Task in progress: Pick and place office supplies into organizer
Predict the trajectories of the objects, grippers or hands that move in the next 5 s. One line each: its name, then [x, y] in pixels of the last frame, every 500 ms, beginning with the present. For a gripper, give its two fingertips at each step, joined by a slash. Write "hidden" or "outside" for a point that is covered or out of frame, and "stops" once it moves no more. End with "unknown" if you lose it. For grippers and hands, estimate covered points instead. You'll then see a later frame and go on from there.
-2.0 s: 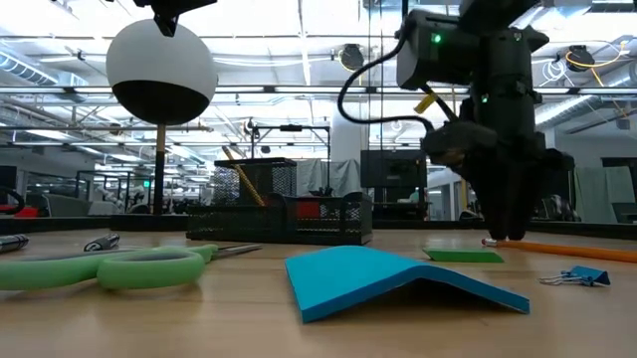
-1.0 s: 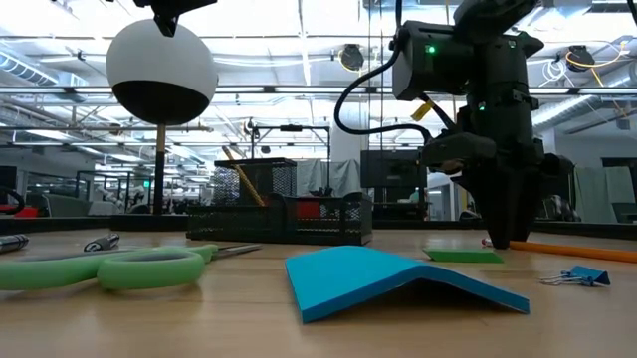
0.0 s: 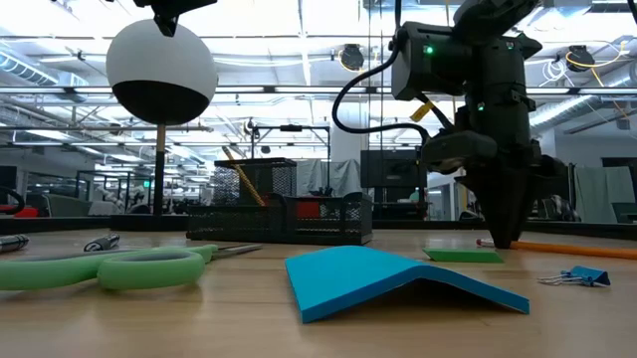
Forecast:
orange pencil: [567, 250] [567, 249] [560, 244] [529, 222] [498, 199] [456, 173] [366, 133] [277, 92] [276, 94] [280, 115] [276, 157]
robot's right gripper: [505, 248]/[507, 247] [505, 247]/[506, 247] [489, 234]/[490, 234] [469, 223]/[470, 223] [424, 204]/[425, 204] [356, 151]/[356, 151] [285, 75]/[285, 76] [273, 44]/[273, 44] [278, 50]/[279, 50] [279, 71]/[279, 71] [272, 112]/[272, 112]

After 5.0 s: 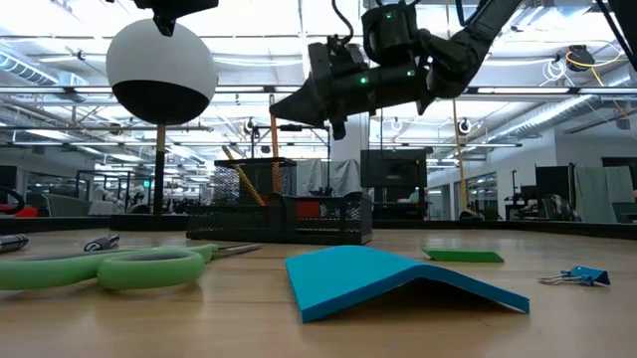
orange pencil: [276, 157] [262, 170] [248, 183] stops
robot's left gripper: [213, 12]/[210, 0] [213, 12]/[210, 0] [213, 12]/[210, 0] [212, 4]/outside outside outside outside outside outside outside outside
robot's right gripper: [272, 112]/[272, 112] [271, 110]/[273, 112] [268, 108]/[275, 117] [262, 95]/[268, 107] [255, 36]/[258, 52] outside/[250, 10] [262, 42]/[264, 59] [271, 33]/[272, 46] [270, 27]/[267, 38] [229, 59]/[228, 66] [231, 80]/[226, 86]

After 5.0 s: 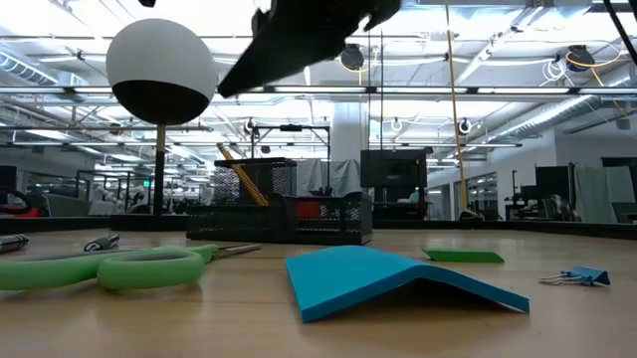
green-handled scissors: [127, 266] [127, 266] [127, 266] [127, 266] [127, 266] [127, 266] [124, 267] [152, 264] [143, 252] [150, 224] [159, 133]
robot's right gripper: [231, 80]/[226, 86] [255, 88]/[246, 94] [260, 101]/[248, 108] [239, 168]/[218, 170] [215, 176]/[193, 177] [192, 183]/[171, 184] [192, 275]/[168, 266] [195, 272]/[182, 267] [179, 265]/[177, 264] [171, 244]/[170, 243] [179, 119]/[177, 119]

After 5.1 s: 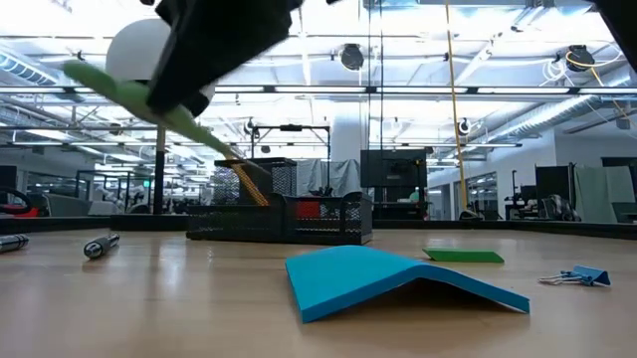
green-handled scissors: [160, 112] [131, 86] [144, 6] [145, 7] [223, 6] [276, 41] [278, 53] [282, 71] [273, 109] [273, 137] [274, 155]
robot's right gripper: [171, 99]/[170, 100] [109, 49]/[110, 50] outside outside outside outside outside [269, 7]/[269, 8] [263, 52]/[263, 53] [261, 77]/[261, 79] [259, 100]/[260, 104]

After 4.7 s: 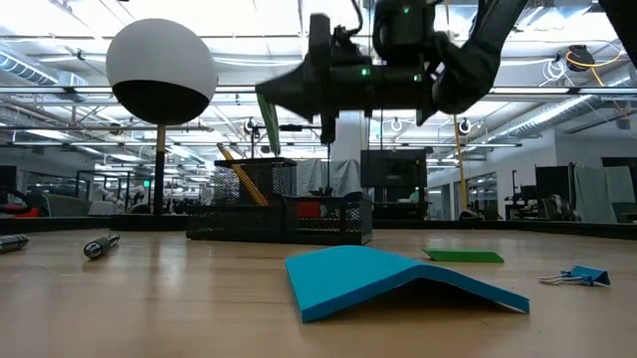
green-handled scissors: [273, 148] [275, 159] [274, 158] [253, 163] [241, 169] stops
robot's left gripper: outside outside outside outside outside outside outside outside outside [159, 3]/outside [136, 39]/[110, 32]
robot's right gripper: [258, 92]/[259, 94] [258, 99]/[261, 106] [256, 95]/[263, 111] [257, 74]/[263, 95] [257, 73]/[262, 93] [255, 32]/[257, 55] [212, 19]/[217, 42] [193, 22]/[203, 36] [195, 19]/[207, 36] [209, 36]/[219, 50] [251, 29]/[256, 42]

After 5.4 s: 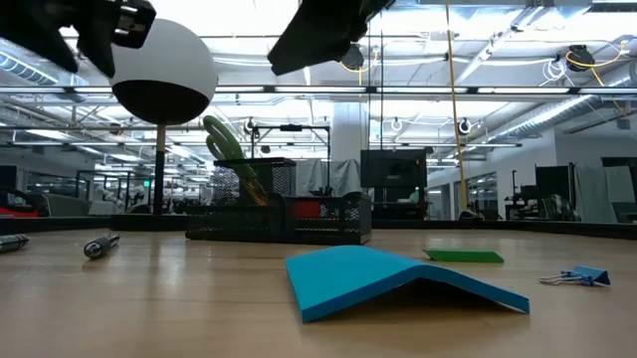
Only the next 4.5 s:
robot's left gripper: [110, 89]/[77, 88] [64, 152]/[20, 157] [25, 206]/outside [21, 210]/outside [36, 212]/outside outside outside [1, 285]/outside outside outside

